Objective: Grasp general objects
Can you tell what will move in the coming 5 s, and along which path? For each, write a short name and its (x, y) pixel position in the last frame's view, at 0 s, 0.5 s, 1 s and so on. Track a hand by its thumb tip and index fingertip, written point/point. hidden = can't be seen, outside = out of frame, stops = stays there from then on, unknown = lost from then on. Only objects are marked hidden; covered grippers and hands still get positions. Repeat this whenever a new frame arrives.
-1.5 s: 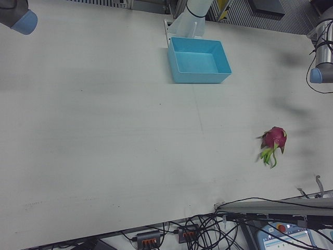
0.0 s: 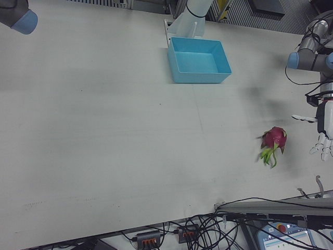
dragon fruit: (274, 143) (274, 143) (273, 142) (273, 142) (272, 141) (271, 140) (272, 140) (272, 135) (265, 123) (247, 97) (239, 80)
white five-fingered robot hand: (292, 116)/(311, 152) (280, 119)/(297, 151) (271, 121)/(286, 150) (270, 122)/(284, 147) (269, 123)/(283, 144) (268, 124)/(281, 141) (268, 125)/(280, 138) (269, 119)/(280, 134) (265, 107)/(274, 123) (251, 81)/(255, 97) (239, 65)/(239, 77)

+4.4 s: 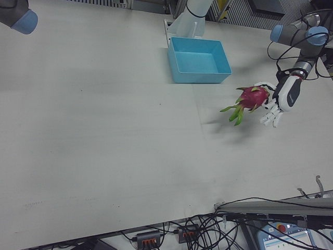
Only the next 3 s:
dragon fruit: (249, 102) (241, 85) (233, 68) (216, 58) (193, 56) (191, 56) (190, 56)
white five-fingered robot hand: (254, 85)/(260, 104) (243, 69)/(244, 83) (231, 53)/(228, 62) (221, 36)/(215, 43) (226, 25)/(215, 37) (264, 42)/(249, 69) (302, 59)/(283, 101)

